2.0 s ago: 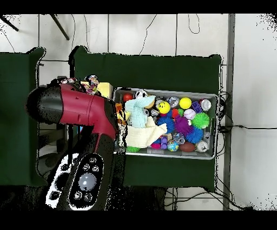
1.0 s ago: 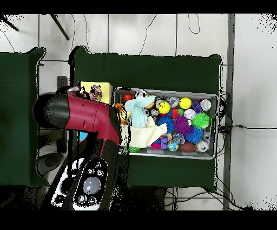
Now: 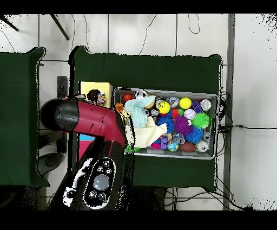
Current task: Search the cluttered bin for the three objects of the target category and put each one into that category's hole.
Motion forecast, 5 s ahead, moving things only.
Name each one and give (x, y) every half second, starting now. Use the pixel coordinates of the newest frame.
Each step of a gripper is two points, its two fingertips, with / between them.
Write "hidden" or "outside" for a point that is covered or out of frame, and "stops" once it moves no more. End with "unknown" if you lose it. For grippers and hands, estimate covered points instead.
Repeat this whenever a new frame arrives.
multicolored patterned cloth: (93, 101) (90, 101) (87, 99) (84, 98) (83, 98) (86, 98) (89, 99) (92, 100) (94, 101) (96, 101) (97, 101)
gripper: (91, 105)/(91, 105) (89, 106)/(90, 106) (83, 99)/(88, 108) (77, 98)/(82, 107) (76, 100)/(82, 109) (83, 100)/(86, 107) (89, 104)/(89, 104) (94, 106)/(94, 106) (100, 107)/(100, 107) (106, 106)/(106, 106) (108, 107)/(108, 107)

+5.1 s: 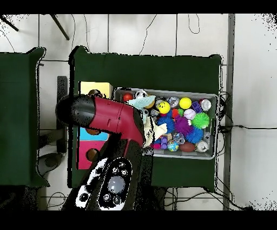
multicolored patterned cloth: (97, 102) (97, 102) (96, 102) (96, 101) (97, 100) hidden hidden (91, 88) (91, 91) (92, 95) (94, 98)
gripper: (108, 107)/(108, 107) (106, 107)/(106, 107) (105, 108)/(105, 108) (106, 109)/(106, 109) (105, 106)/(105, 106) (101, 96)/(101, 96) (99, 90)/(99, 90) (99, 90)/(99, 90) (100, 95)/(100, 95) (101, 100)/(101, 100) (102, 105)/(102, 105)

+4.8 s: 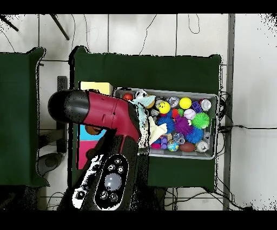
gripper: (102, 103)/(102, 103) (102, 106)/(102, 106) (99, 107)/(99, 107) (101, 108)/(101, 108) (102, 106)/(102, 106) (102, 106)/(102, 106) (101, 102)/(101, 102) (100, 98)/(100, 98) (99, 98)/(99, 98) (98, 99)/(98, 99) (99, 100)/(99, 100)

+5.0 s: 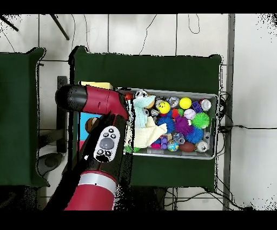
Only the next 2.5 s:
gripper: (99, 100)/(99, 100) (99, 101)/(99, 101) (96, 100)/(96, 100) (90, 100)/(90, 100) (87, 97)/(87, 97) (90, 96)/(90, 96)

